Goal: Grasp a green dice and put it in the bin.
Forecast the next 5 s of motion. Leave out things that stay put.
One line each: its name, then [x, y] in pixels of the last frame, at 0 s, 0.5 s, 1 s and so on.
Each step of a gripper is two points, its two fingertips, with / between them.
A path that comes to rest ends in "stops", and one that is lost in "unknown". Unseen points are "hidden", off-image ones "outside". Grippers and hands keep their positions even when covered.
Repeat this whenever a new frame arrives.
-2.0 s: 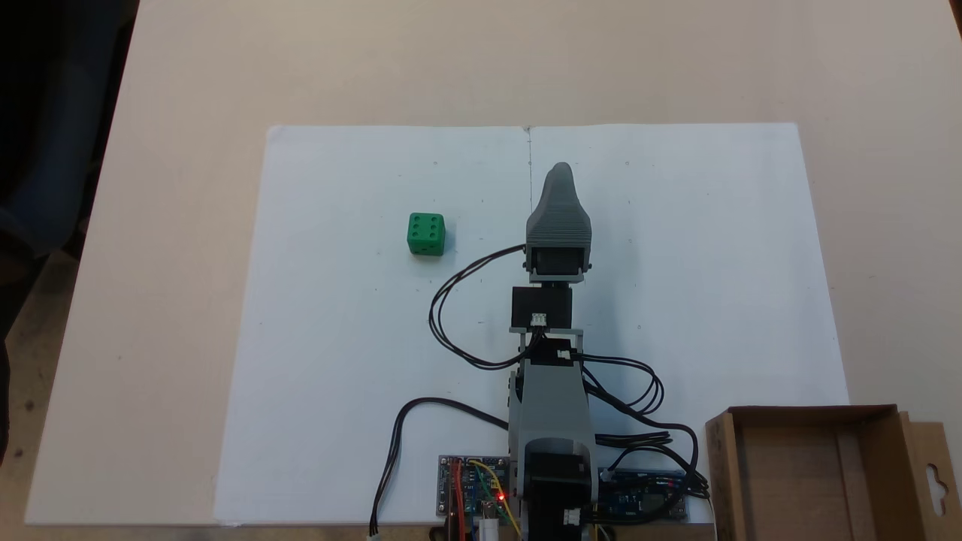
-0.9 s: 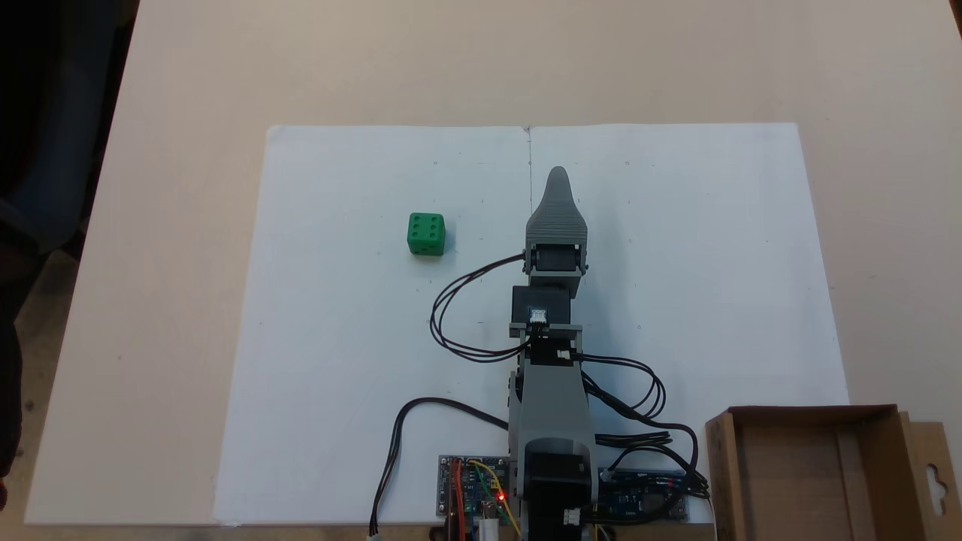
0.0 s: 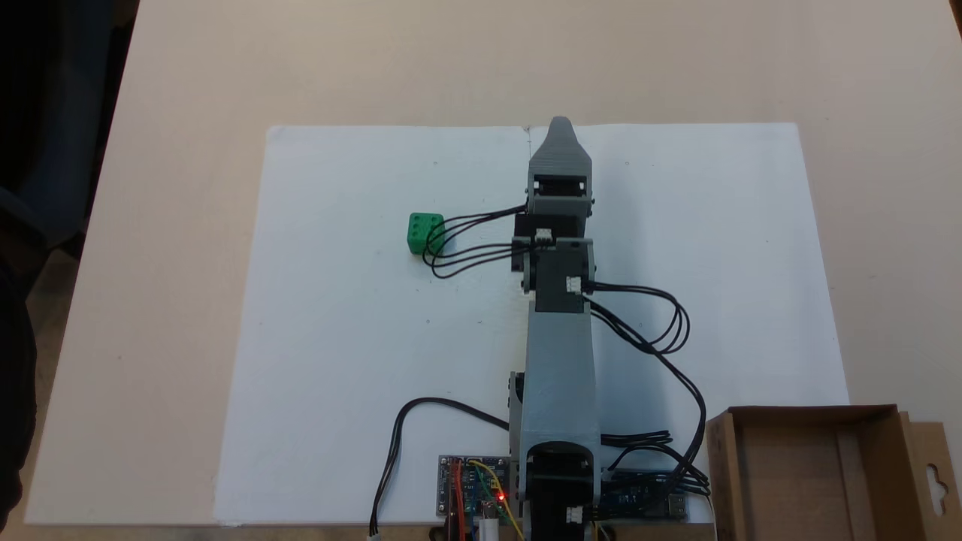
gripper: [563, 69]/[555, 114] [529, 61]/[538, 121] [438, 148]/[474, 194] [428, 134]/[464, 178] [412, 124]/[455, 162] [379, 160]/[425, 188] [374, 168]/[419, 192] [354, 173]/[401, 190] [354, 179]/[400, 196] [349, 190]/[395, 204] [352, 201]/[397, 214]

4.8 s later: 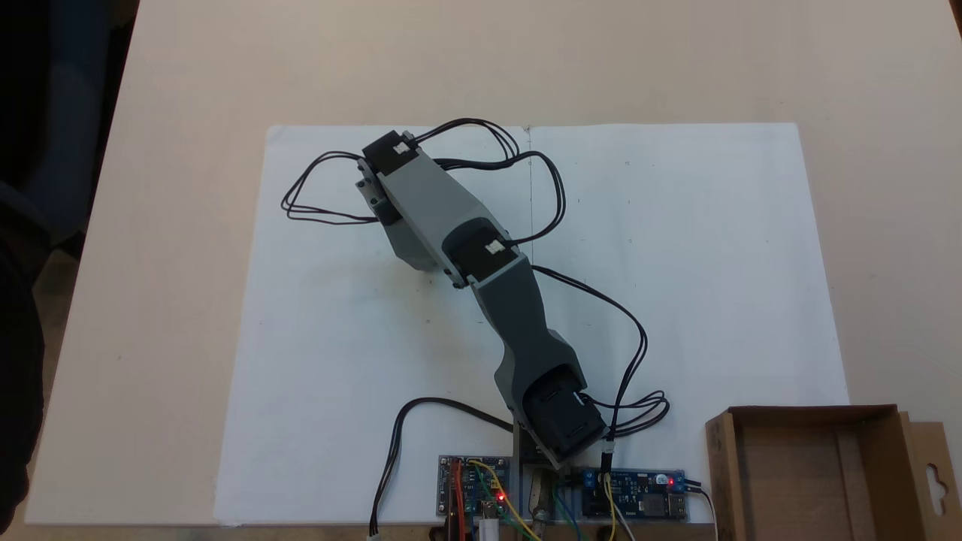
gripper: [351, 198]/[396, 211] [352, 201]/[397, 214] [359, 208]/[400, 220] [369, 209]/[399, 218] [400, 180]/[423, 190] [585, 91]/[595, 115] [820, 171]/[797, 195] [944, 341]/[902, 344] outside/[920, 452] outside/[923, 471] outside

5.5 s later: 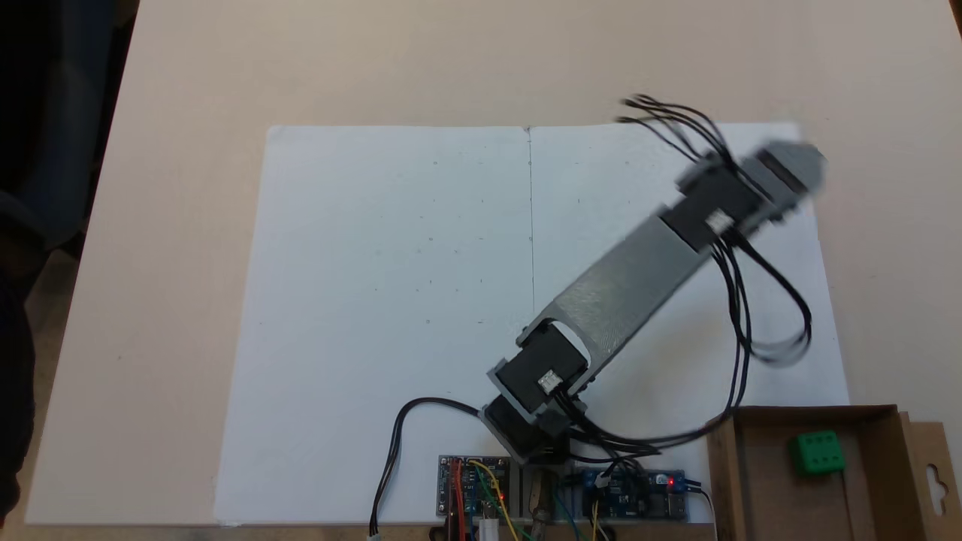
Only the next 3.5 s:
gripper: [866, 83]/[816, 134] [623, 29]/[610, 82] [552, 100]/[546, 141] [551, 146]/[543, 175] [553, 172]/[545, 186] [562, 196]/[553, 183] [565, 199]/[557, 184] [569, 200]/[561, 184]

